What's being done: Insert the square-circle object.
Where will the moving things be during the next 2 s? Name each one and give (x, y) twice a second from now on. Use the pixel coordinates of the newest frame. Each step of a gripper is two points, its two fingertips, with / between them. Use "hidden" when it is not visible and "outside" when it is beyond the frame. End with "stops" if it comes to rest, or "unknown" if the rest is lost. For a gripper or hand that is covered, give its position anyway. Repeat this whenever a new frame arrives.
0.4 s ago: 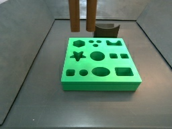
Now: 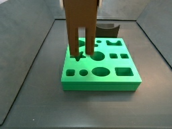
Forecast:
brown square-circle peg: (81, 20) (78, 42) (77, 48) (76, 53) (75, 56)
robot gripper: (62, 9)/(100, 8) (62, 38)/(96, 38) (62, 44)/(93, 45) (61, 50)/(91, 52) (61, 54)/(90, 56)

